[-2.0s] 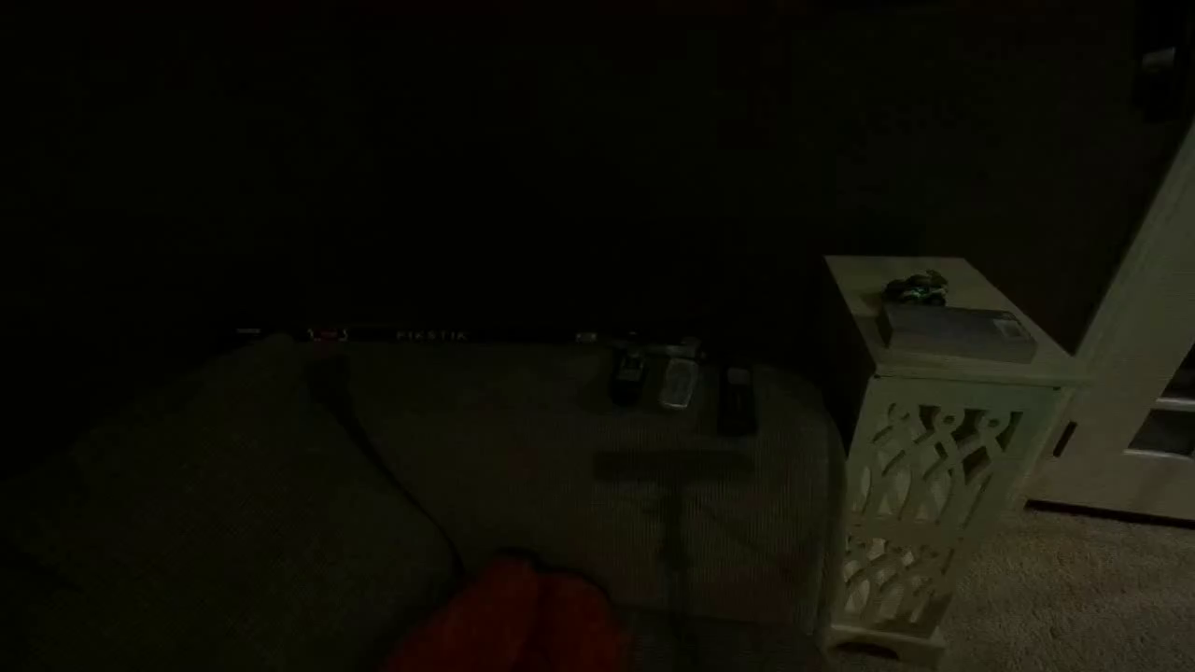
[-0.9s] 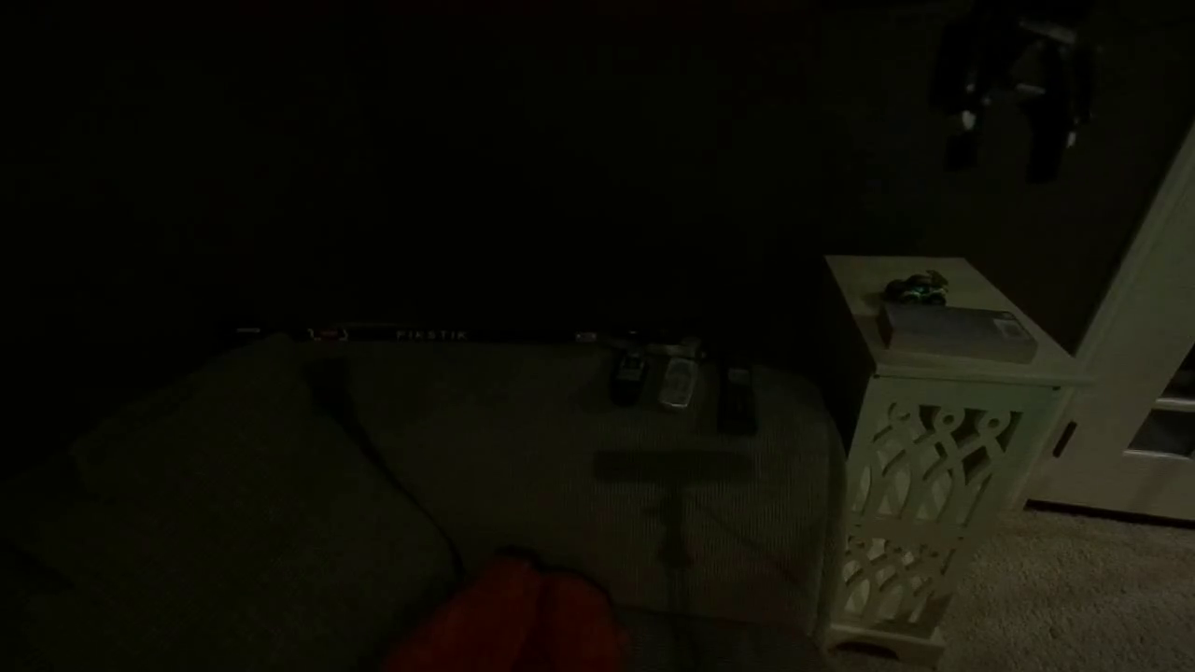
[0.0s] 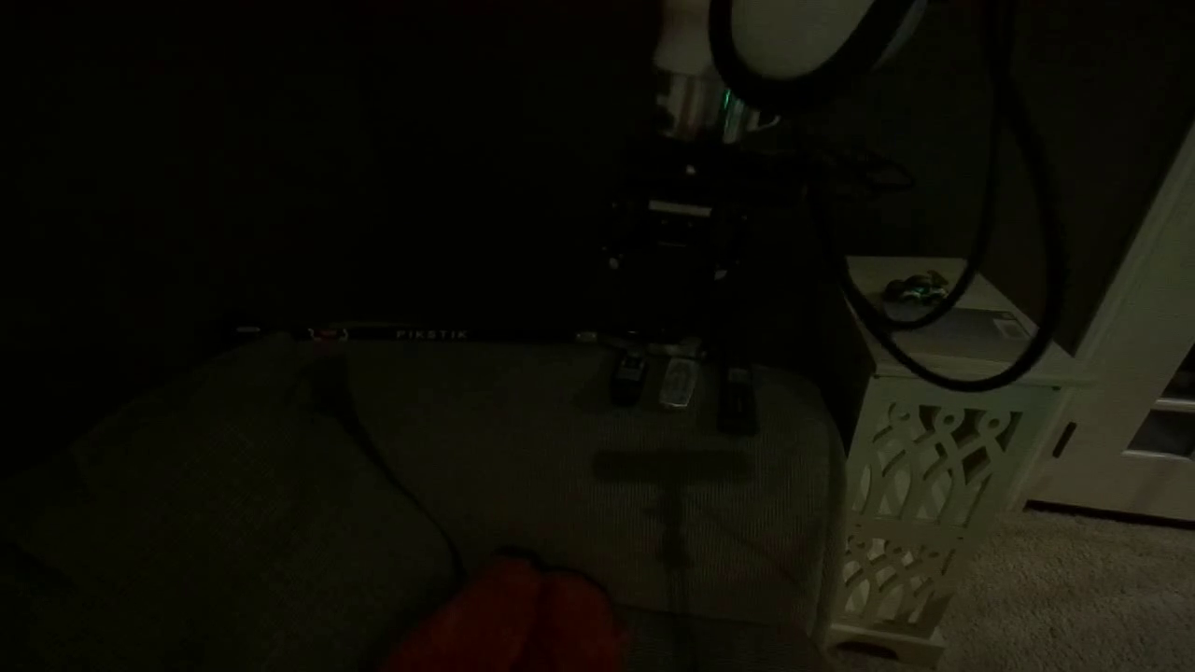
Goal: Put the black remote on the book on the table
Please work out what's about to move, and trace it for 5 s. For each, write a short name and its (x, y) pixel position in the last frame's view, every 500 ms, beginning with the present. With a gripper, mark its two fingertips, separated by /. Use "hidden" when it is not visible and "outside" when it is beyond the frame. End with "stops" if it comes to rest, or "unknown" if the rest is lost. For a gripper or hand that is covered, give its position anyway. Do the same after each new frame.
black remote: (629, 373) (629, 373) (629, 373) (629, 373) (629, 373) (629, 373) (629, 373) (629, 373) (628, 364) (627, 351) (626, 338)
black robot gripper: (625, 330)/(700, 338) (622, 358)/(697, 364) (618, 365)/(691, 371) (612, 370)/(685, 375) (607, 372)/(678, 377) (604, 373)/(671, 378) (602, 373)/(664, 379) (606, 373)/(659, 377) (607, 367)/(654, 370) (607, 356)/(650, 359) (607, 346)/(645, 348)

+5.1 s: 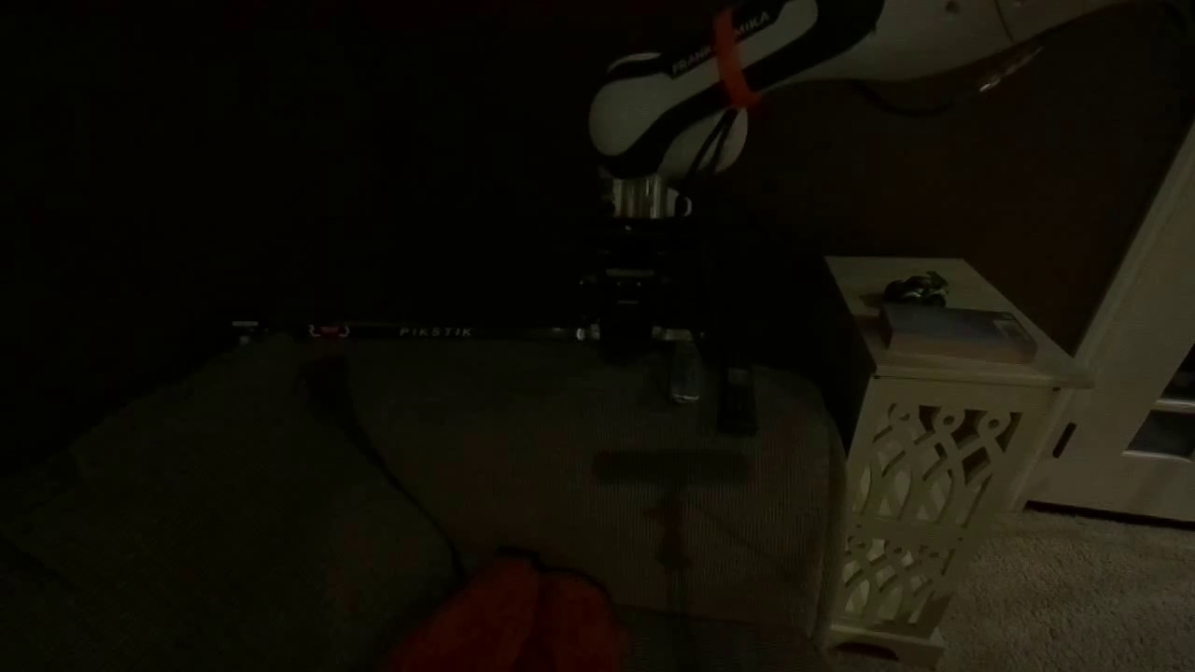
black remote: (625, 334) (633, 305) (640, 277) (641, 237) (629, 174) (663, 167) (729, 161) (795, 155) (856, 162) (920, 202) (970, 245)
black robot gripper: (607, 343)/(644, 345) (618, 305)/(656, 310) (630, 267)/(667, 275) (632, 223)/(669, 233) (615, 170)/(650, 183) (648, 168)/(681, 181) (715, 160)/(745, 174) (782, 152)/(809, 167) (841, 156)/(864, 172) (899, 193)/(912, 210) (945, 234)/(955, 252)

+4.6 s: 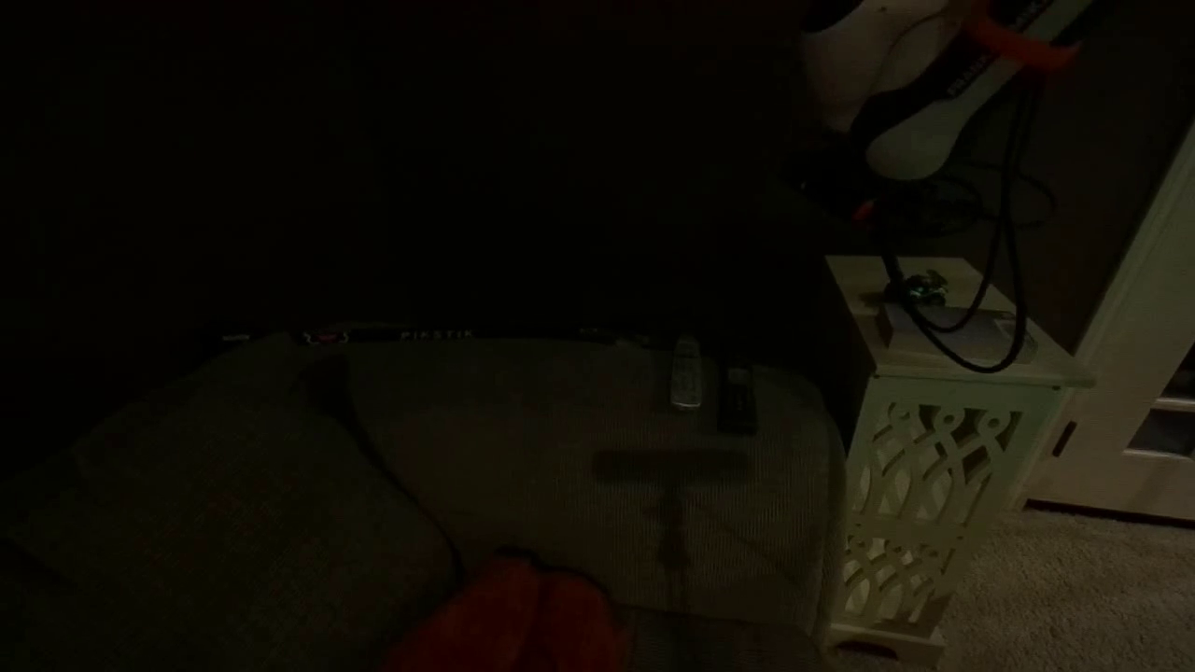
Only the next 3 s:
black remote: (934, 211) (979, 253) (999, 273) (1008, 283) (1008, 296) (1007, 309) (993, 317)
black robot gripper: (911, 202)/(922, 218) (953, 242)/(963, 260) (971, 263)/(980, 282) (980, 274)/(989, 292) (981, 286)/(991, 305) (981, 299)/(991, 318) (967, 306)/(977, 329)

